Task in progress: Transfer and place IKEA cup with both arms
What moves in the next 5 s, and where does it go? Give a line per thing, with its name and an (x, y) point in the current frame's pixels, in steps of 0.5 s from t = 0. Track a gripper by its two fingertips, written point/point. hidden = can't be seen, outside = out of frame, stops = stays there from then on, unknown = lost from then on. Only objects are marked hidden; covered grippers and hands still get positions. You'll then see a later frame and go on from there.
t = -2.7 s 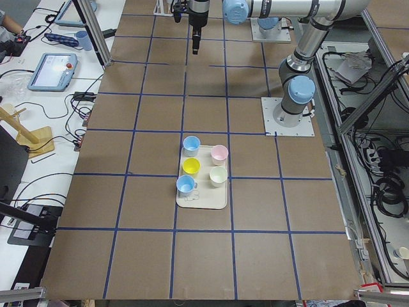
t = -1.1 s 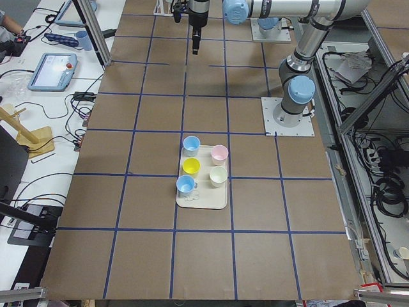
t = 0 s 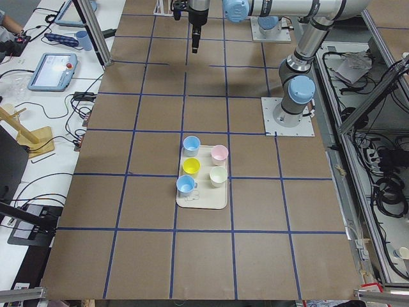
robot's left gripper: (195, 53)/(196, 40) (192, 54)/(196, 41) (189, 57)/(194, 44) (185, 60)/(189, 44) (186, 61)/(188, 42) (190, 50)/(189, 30) (193, 34)/(190, 14) (195, 26)/(190, 6) (194, 17)/outside (195, 12)/outside (195, 10)/outside
robot's right gripper: outside outside outside outside outside outside outside/(193, 3) outside/(195, 7) outside/(197, 9) outside/(200, 11) outside/(201, 11)

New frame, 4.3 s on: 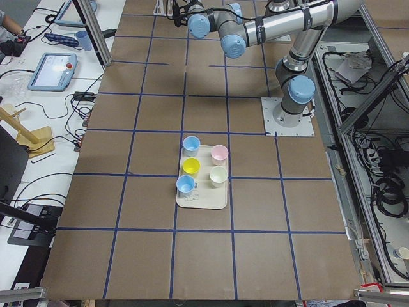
robot's left gripper: (195, 14)/outside (195, 11)/outside (195, 8)/outside (195, 7)/outside (195, 4)/outside (195, 2)/outside outside outside outside (190, 20)/(190, 19) (183, 50)/(183, 50)
robot's right gripper: outside/(199, 10) outside/(201, 11) outside/(200, 11) outside/(200, 10) outside/(200, 9) outside/(200, 9) outside/(201, 9) outside/(201, 10) outside/(198, 5) outside outside

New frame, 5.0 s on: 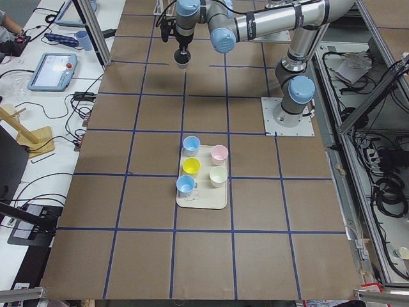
grey cup: (182, 59) (190, 96) (198, 134) (206, 167) (214, 183) (215, 188) stops
robot's left gripper: (183, 53)/(183, 53) (184, 91)/(184, 90) (196, 129)/(196, 128) (209, 162)/(210, 161) (220, 178)/(221, 178) (222, 183)/(223, 183) (218, 183)/(219, 182) (211, 187)/(220, 176) (209, 186)/(221, 170) (207, 165)/(218, 148) (206, 130)/(214, 113)

